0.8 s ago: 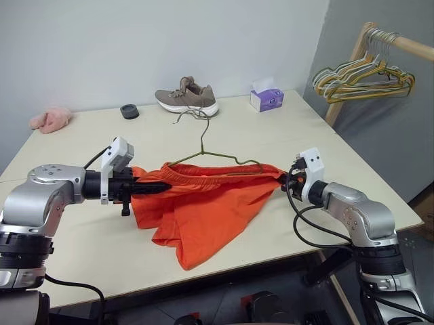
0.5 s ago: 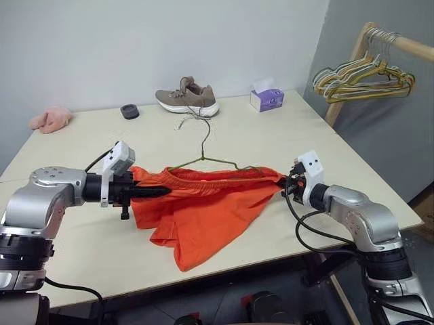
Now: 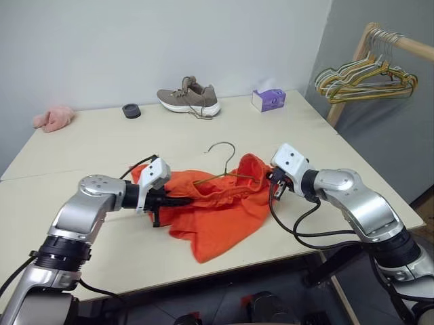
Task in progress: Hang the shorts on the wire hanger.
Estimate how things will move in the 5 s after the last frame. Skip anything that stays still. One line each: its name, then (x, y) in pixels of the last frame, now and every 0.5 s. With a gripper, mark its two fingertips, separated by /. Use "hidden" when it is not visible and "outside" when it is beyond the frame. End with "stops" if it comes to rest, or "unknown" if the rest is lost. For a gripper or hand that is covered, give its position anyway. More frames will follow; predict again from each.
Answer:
orange shorts: (209, 204) (218, 209) (217, 209) (218, 211) (227, 207) (267, 191) (336, 174) (403, 179) (411, 171) (411, 171) (410, 190)
olive green wire hanger: (227, 173) (233, 182) (235, 183) (239, 185) (254, 177) (315, 162) (400, 165) hidden hidden hidden hidden
left gripper: (194, 201)/(192, 199) (200, 203)/(198, 201) (203, 204)/(201, 202) (206, 203)/(194, 190) (191, 185)/(183, 167) (216, 180)/(206, 162) (262, 193)/(253, 160) (292, 195)/(283, 155) (300, 197)/(292, 157) (307, 198)/(299, 157) (309, 197)/(302, 156)
right gripper: (262, 180)/(263, 176) (279, 201)/(281, 174) (263, 204)/(265, 183) (258, 198)/(259, 189) (273, 194)/(273, 190) (319, 196)/(321, 193) (372, 206)/(374, 202) outside outside outside outside

